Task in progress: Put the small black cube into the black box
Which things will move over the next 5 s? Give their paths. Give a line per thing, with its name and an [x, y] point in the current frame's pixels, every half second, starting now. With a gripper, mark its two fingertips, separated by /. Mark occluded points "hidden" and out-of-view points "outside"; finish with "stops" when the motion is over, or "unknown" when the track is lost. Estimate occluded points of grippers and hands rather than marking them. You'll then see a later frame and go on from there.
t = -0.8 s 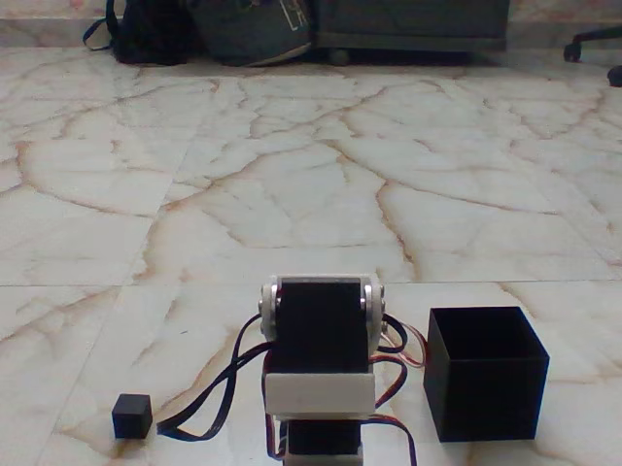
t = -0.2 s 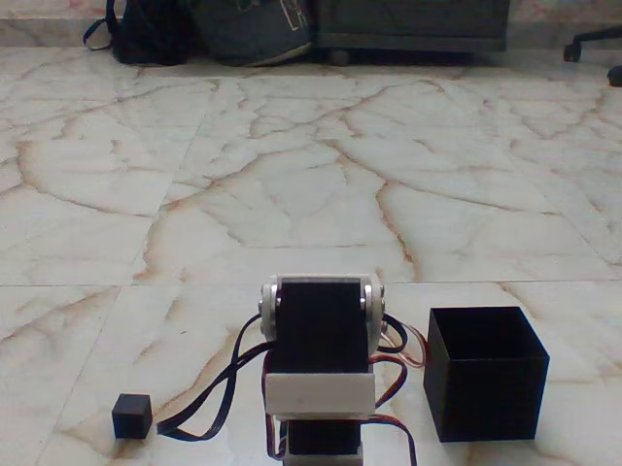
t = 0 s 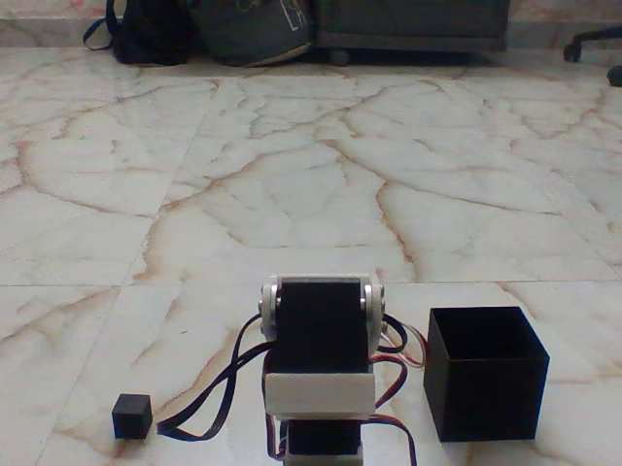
small black cube: [132, 417] [132, 417] [132, 417] [130, 416] [207, 348] [317, 281] [441, 291] [490, 302] hidden hidden hidden
gripper: outside [286, 413]/[285, 419] [157, 394]/[154, 402] [143, 442]/[140, 451] [161, 376]/[159, 379] [324, 303]/[322, 307] [476, 303]/[474, 307] [502, 321]/[499, 325] [462, 307]/[459, 312] [334, 398]/[333, 404] outside

